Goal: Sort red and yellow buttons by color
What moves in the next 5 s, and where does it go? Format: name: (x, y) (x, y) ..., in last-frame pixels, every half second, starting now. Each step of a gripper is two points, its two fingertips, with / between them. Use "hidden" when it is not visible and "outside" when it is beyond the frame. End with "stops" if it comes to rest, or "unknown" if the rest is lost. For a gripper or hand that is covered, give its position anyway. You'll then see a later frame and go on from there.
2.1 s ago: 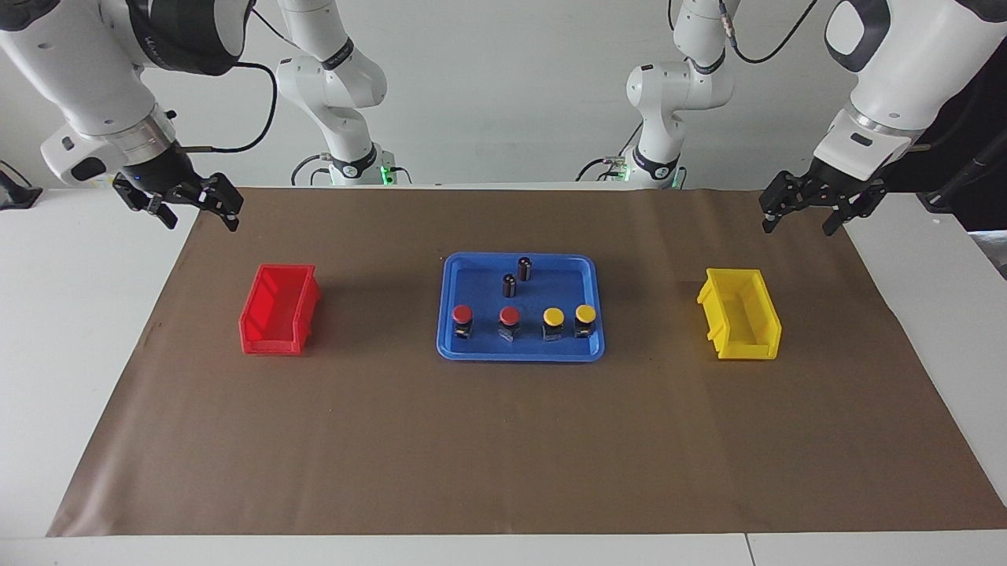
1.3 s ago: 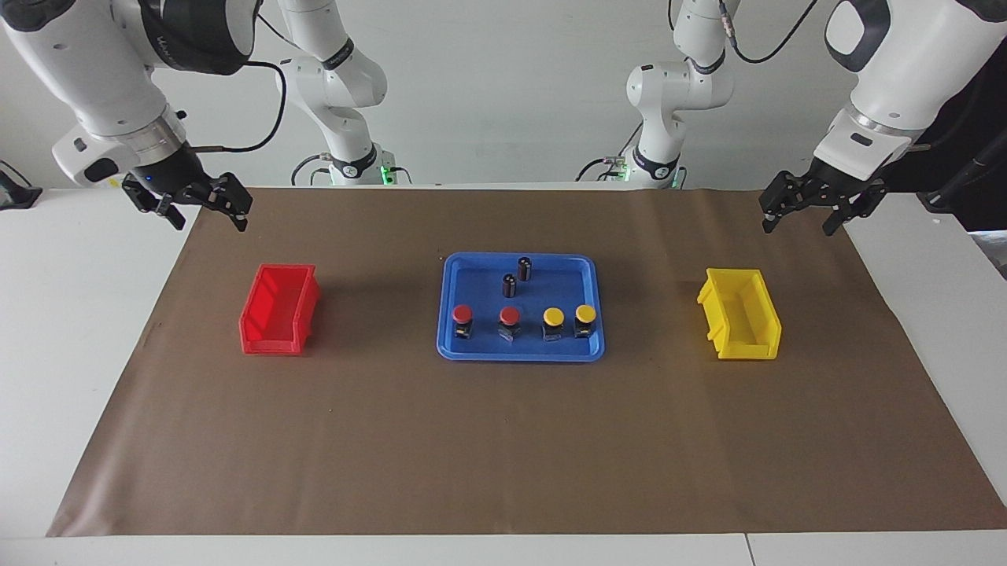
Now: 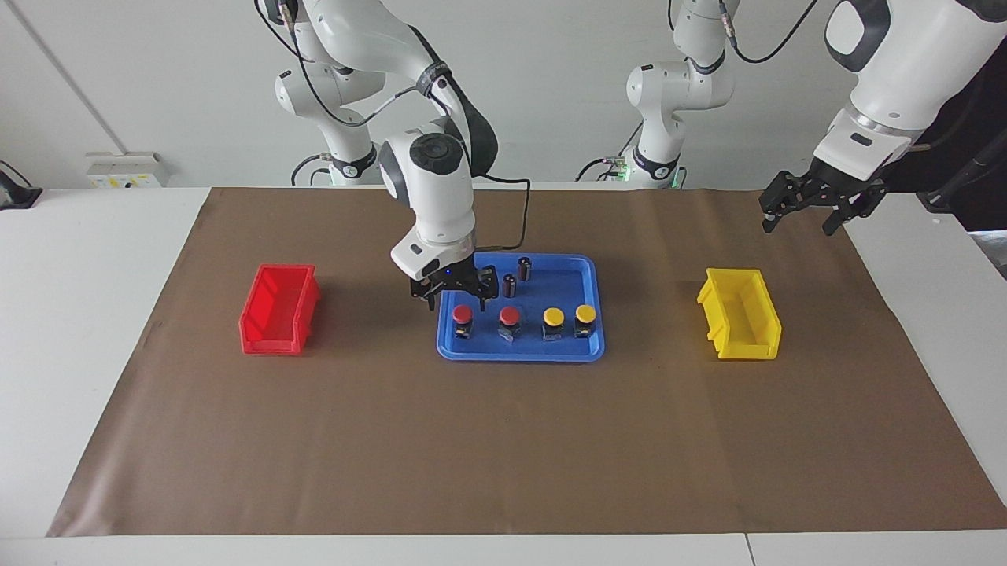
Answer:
red push button: (461, 321) (461, 321) (461, 321) (455, 311) (308, 271) (263, 275) (273, 282) (282, 289) stops
yellow push button: (584, 321) (584, 321) (584, 321) (584, 321) (584, 321) (584, 321) (584, 321) (585, 320) (613, 303) (723, 292) (751, 293)
robot's left gripper: (771, 229)/(827, 230) (771, 229)/(827, 230) (770, 229)/(826, 230) (761, 238)/(816, 239) (600, 288)/(646, 286) (573, 315)/(610, 313) (570, 316)/(604, 314) (574, 317)/(598, 316) (600, 299)/(620, 297) (746, 281)/(767, 280) (746, 286)/(765, 285)
robot's right gripper: (434, 308)/(480, 309) (439, 315)/(482, 316) (449, 323)/(479, 324) (446, 313)/(463, 313) (285, 269)/(305, 268) (252, 277)/(270, 275) (268, 286)/(285, 284) (274, 291)/(291, 289) (256, 289)/(293, 284) (300, 272)/(353, 267) (491, 308)/(538, 309)

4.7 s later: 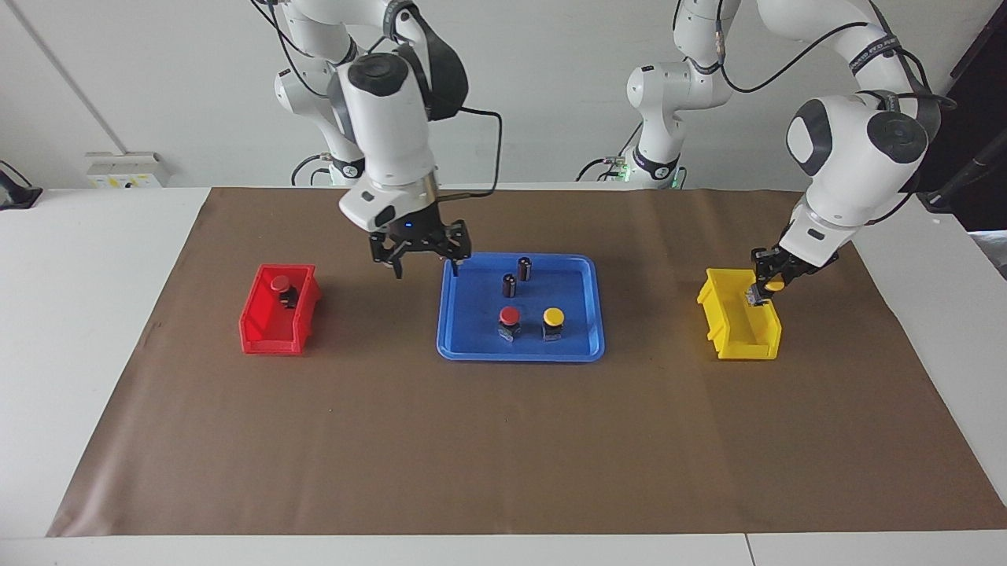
red push button: (508, 322) (508, 322) (508, 322) (508, 323) (497, 320) (403, 302) (278, 299) (269, 317) stops
yellow push button: (765, 291) (742, 294) (736, 294) stops
yellow push button: (552, 322) (552, 322) (552, 322) (552, 322) (552, 322) (552, 322) (552, 322) (552, 322) (554, 323) (622, 313) (763, 312)
robot's left gripper: (762, 284)/(783, 283) (735, 289)/(753, 288) (729, 293)/(760, 291) (777, 250)/(828, 246) (788, 207)/(848, 211) (693, 267)/(746, 269) (541, 302)/(586, 306) (533, 318)/(574, 320) (545, 325)/(564, 325) (588, 310)/(609, 309) (763, 308)/(786, 309)
robot's right gripper: (403, 276)/(455, 274) (494, 320)/(539, 321) (490, 320)/(530, 322) (492, 317)/(527, 318) (498, 319)/(517, 319) (384, 292)/(407, 291) (237, 299)/(261, 296) (255, 315)/(277, 311) (257, 315)/(278, 311) (262, 314)/(283, 310) (247, 313)/(289, 305)

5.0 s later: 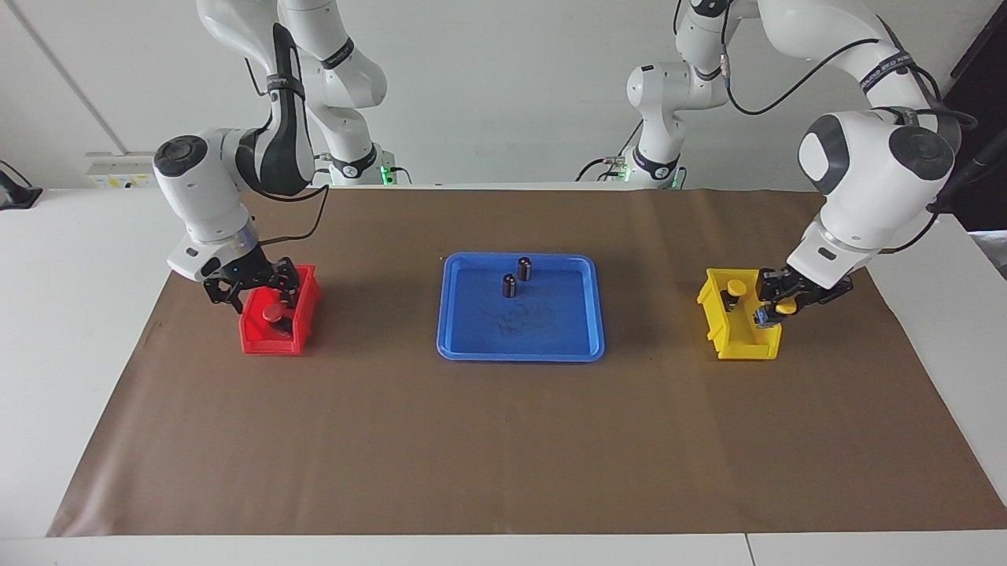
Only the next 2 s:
yellow push button: (774, 313) (758, 315) (748, 320) stops
robot's left gripper: (769, 309)/(791, 310) (752, 315)/(772, 317) (739, 323)/(758, 324) (749, 317)/(784, 320) (783, 253)/(840, 255)
robot's right gripper: (244, 311)/(288, 303) (194, 245)/(252, 237) (193, 218)/(251, 212) (185, 219)/(242, 216) (183, 221)/(240, 219)

